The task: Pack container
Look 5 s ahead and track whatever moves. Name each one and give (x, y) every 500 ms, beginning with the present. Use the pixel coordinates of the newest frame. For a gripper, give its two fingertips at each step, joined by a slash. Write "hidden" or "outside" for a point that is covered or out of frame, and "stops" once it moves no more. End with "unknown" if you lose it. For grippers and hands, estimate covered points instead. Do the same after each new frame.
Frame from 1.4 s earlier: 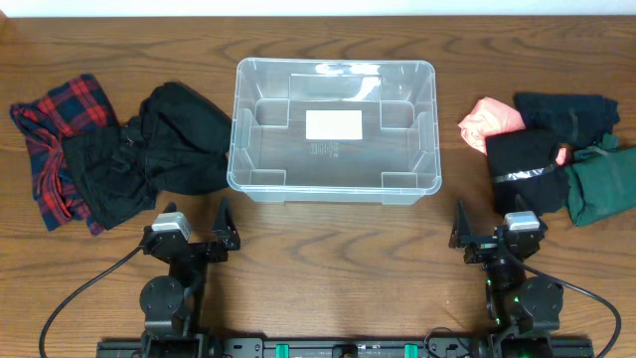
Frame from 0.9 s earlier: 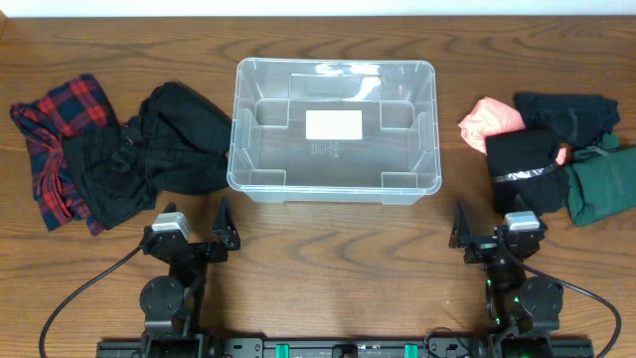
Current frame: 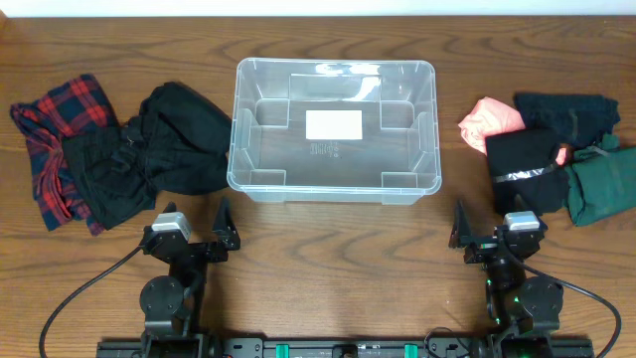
large black garment: (150, 153) (150, 153) (150, 153) (150, 153) (150, 153) (150, 153) (150, 153) (150, 151) (150, 149) (145, 145) (137, 124)
robot's left gripper: (175, 203)/(224, 199) (172, 204)/(221, 199) (139, 212)/(190, 193) (146, 166)/(198, 149) (146, 180)/(190, 153) (154, 199)/(178, 157) (166, 200)/(185, 160) (159, 198)/(177, 158) (166, 168)/(167, 166) (166, 165)/(168, 163) (130, 130)/(132, 128)

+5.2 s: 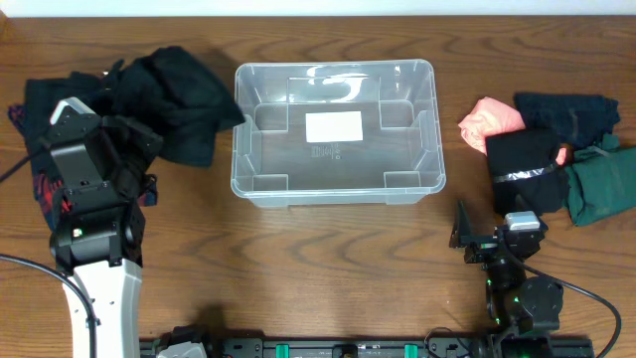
large black garment: (134, 111) (212, 111) (291, 110) (343, 109) (349, 120) (349, 138) (349, 138) (349, 138) (349, 140) (349, 146) (349, 151)
robot's left gripper: (138, 123)/(140, 121) (244, 111)/(245, 109) (330, 119)/(332, 117) (333, 119)/(335, 117) (339, 126)/(353, 109) (339, 122)/(363, 97) (341, 139)/(375, 139) (326, 160)/(359, 170) (321, 162)/(353, 177) (310, 159)/(344, 178) (183, 104)/(230, 96)

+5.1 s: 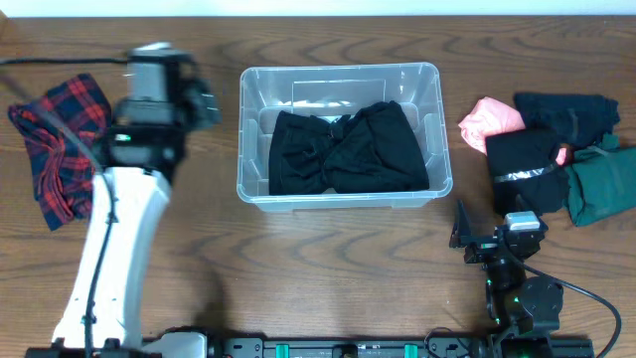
red plaid shirt: (79, 154) (79, 154) (79, 154) (80, 154) (80, 153) (80, 152) (82, 136) (120, 95) (231, 73) (295, 85) (317, 101)
robot's left gripper: (144, 110)/(190, 95) (100, 155)/(140, 135) (60, 200)/(88, 166) (33, 212)/(48, 173) (38, 199)/(57, 166) (50, 191)/(62, 172) (62, 166)/(64, 163) (67, 69)/(70, 67) (197, 60)/(200, 61) (278, 82)/(280, 85) (300, 95)/(302, 98)

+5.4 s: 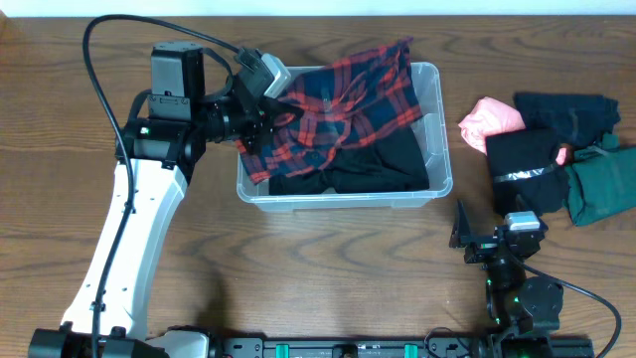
red plaid shirt: (334, 113) (337, 135) (341, 143) stops
robot's left gripper: (296, 105)/(298, 108) (306, 124)/(308, 128) (320, 130)/(324, 141) (316, 103)/(332, 154) (308, 90)/(340, 128) (310, 104)/(348, 124) (295, 82)/(343, 99) (310, 123)/(357, 136) (324, 158)/(368, 168) (324, 157)/(368, 166) (298, 115)/(350, 122)

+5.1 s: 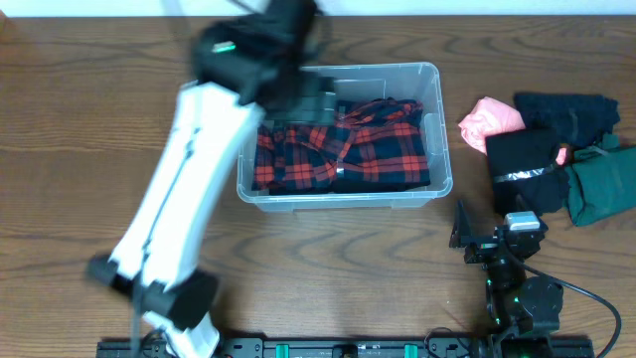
robot's left gripper: (259, 107)/(317, 112) (134, 135)/(207, 125) (100, 148)/(180, 142) (80, 146)/(149, 127) (124, 189)/(180, 175) (143, 201)/(194, 189) (156, 209)/(204, 196) stops
robot's right gripper: (459, 201)/(514, 197) (459, 201)/(514, 197) (459, 201)/(514, 197) (460, 200)/(514, 197) (460, 200)/(514, 197) (460, 200)/(514, 197) (460, 200)/(514, 197) (460, 200)/(514, 197) (461, 199)/(516, 197) (490, 160)/(550, 164) (480, 123)/(534, 128)

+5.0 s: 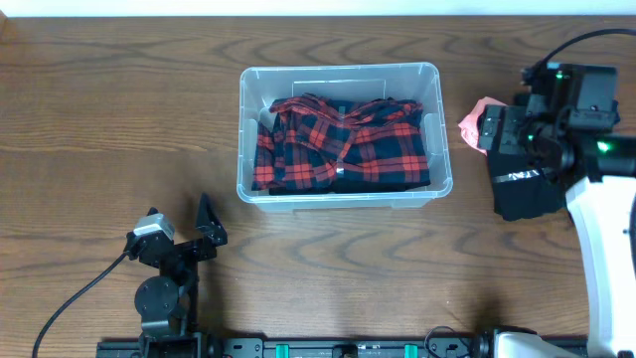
small black taped garment: (526, 174) (526, 174) (526, 174) (524, 162) (522, 149) (502, 130) (411, 86) (328, 101) (293, 109) (286, 118) (286, 119)
robot's right gripper: (480, 123)/(534, 128) (508, 124)/(550, 138) (523, 126)/(565, 137) (518, 134)/(549, 141) (533, 142)/(533, 142) (531, 95)/(531, 95) (414, 64)/(414, 64) (319, 85)/(319, 85) (277, 101)/(282, 90) (266, 115)/(292, 68) (283, 82)/(283, 82)

